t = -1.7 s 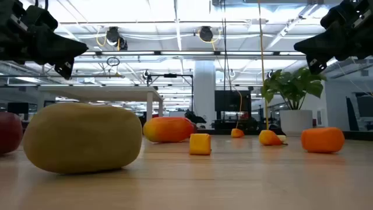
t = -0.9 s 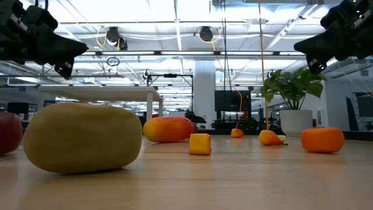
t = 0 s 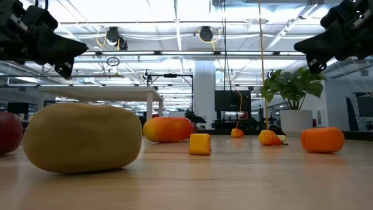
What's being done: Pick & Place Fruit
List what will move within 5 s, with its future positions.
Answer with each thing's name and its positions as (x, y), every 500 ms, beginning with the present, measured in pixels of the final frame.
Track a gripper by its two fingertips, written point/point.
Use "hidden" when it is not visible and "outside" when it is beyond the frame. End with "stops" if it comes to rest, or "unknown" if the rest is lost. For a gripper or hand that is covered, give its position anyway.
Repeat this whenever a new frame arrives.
robot's left gripper: (86, 48)/(85, 47) (86, 48)/(85, 47) (86, 48)/(85, 47) (86, 48)/(85, 47) (86, 48)/(85, 47) (84, 16)/(82, 14) (91, 16)/(90, 14) (102, 19)/(101, 18) (104, 24)/(103, 23) stops
robot's right gripper: (295, 49)/(295, 49) (295, 49)/(295, 49) (295, 49)/(295, 49) (295, 49)/(295, 49) (295, 48)/(295, 48) (294, 43)/(294, 43) (291, 45)/(291, 45) (290, 44)/(290, 44) (306, 30)/(306, 30) (340, 33)/(340, 33) outside/(363, 58)

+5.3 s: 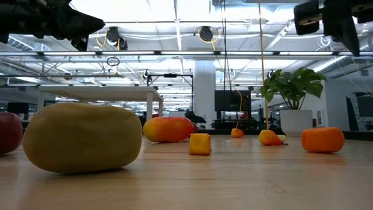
blue colander: hidden hidden hidden hidden hidden hidden (213, 1) (202, 8) (195, 14) (196, 17) (197, 17)
robot's left gripper: (104, 24)/(103, 23) (104, 24)/(103, 22) (104, 24)/(103, 22) (104, 24)/(103, 22) (105, 19)/(104, 17) outside outside outside (139, 1)/outside (162, 18)/(163, 18) (170, 26)/(173, 25)
robot's right gripper: outside/(363, 59) outside/(352, 87) outside/(366, 110) outside outside (289, 29)/(289, 29) (227, 6)/(227, 6) (220, 17)/(220, 17) (220, 19)/(220, 19) stops

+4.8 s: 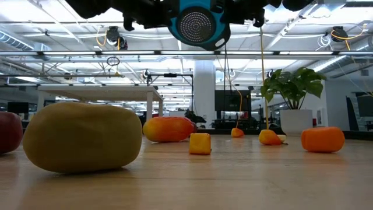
blue colander: (197, 17) (197, 16) (194, 13) (191, 14) (191, 17) (191, 22) (182, 29) (172, 36) (160, 41) (141, 45) (119, 55)
robot's left gripper: (171, 24)/(172, 23) (166, 29)/(175, 25) (168, 32)/(179, 23) (170, 30)/(173, 27) (172, 29)/(172, 29) (170, 34)/(171, 34) (163, 43)/(163, 43) (154, 52)/(154, 52) (145, 56)/(145, 56) (117, 45)/(117, 45) (90, 52)/(90, 52)
robot's right gripper: (221, 20)/(221, 20) (221, 18)/(222, 18) (216, 16)/(216, 16) (212, 20)/(212, 20) (210, 20)/(213, 22) (207, 20)/(217, 25) (218, 27)/(230, 30) (227, 33)/(230, 34) (237, 25)/(237, 25) (255, 14)/(255, 14) (265, 17)/(265, 17)

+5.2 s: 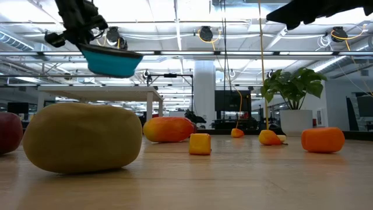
blue colander: (111, 61) (106, 65) (117, 64) (118, 60) (120, 57) (115, 62) (103, 65) (95, 67) (90, 69) stops
robot's left gripper: (87, 57)/(87, 57) (81, 59)/(81, 59) (92, 60)/(92, 60) (94, 57)/(94, 57) (105, 56)/(105, 56) (101, 65)/(101, 65) (91, 67)/(91, 67) (79, 67)/(79, 67) (75, 68)/(75, 68) (79, 66)/(79, 66) (79, 72)/(82, 70)
robot's right gripper: (267, 18)/(267, 18) (267, 18)/(267, 18) (267, 19)/(267, 19) (278, 22)/(278, 22) (281, 24)/(281, 24) (282, 22)/(282, 22) (286, 23)/(286, 23) stops

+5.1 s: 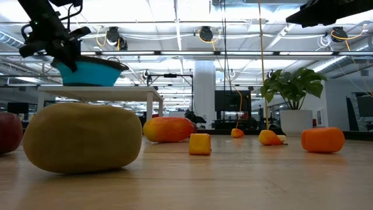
robot's left gripper: (78, 72)/(82, 69) (75, 69)/(86, 62) (85, 54)/(95, 44) (81, 53)/(91, 45) (92, 32)/(98, 21) (113, 5)/outside (132, 18)/(132, 18) (166, 24)/(166, 24) (187, 56)/(187, 56) (191, 72)/(191, 72) (186, 74)/(196, 67)
robot's right gripper: (286, 21)/(286, 21) (286, 20)/(286, 20) (286, 20)/(286, 20) (286, 21)/(286, 21) (284, 19)/(284, 19) (262, 21)/(262, 21) (259, 26)/(259, 26) (275, 10)/(275, 10) (296, 1)/(296, 1) outside outside

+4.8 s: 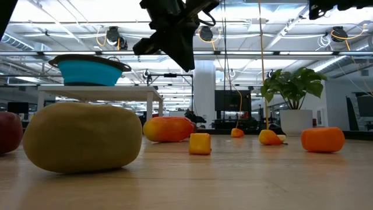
red-yellow mango: (168, 130) (168, 130) (168, 130) (168, 130) (168, 130) (168, 130) (168, 130) (169, 127) (188, 87) (227, 25) (247, 0)
robot's left gripper: (189, 72)/(192, 70) (179, 77)/(204, 64) (178, 77)/(205, 65) (161, 96)/(187, 93) (156, 112)/(181, 115) (156, 113)/(181, 118) (152, 136)/(176, 145) (154, 137)/(172, 143) (169, 102)/(189, 99) (234, 28)/(251, 10) outside

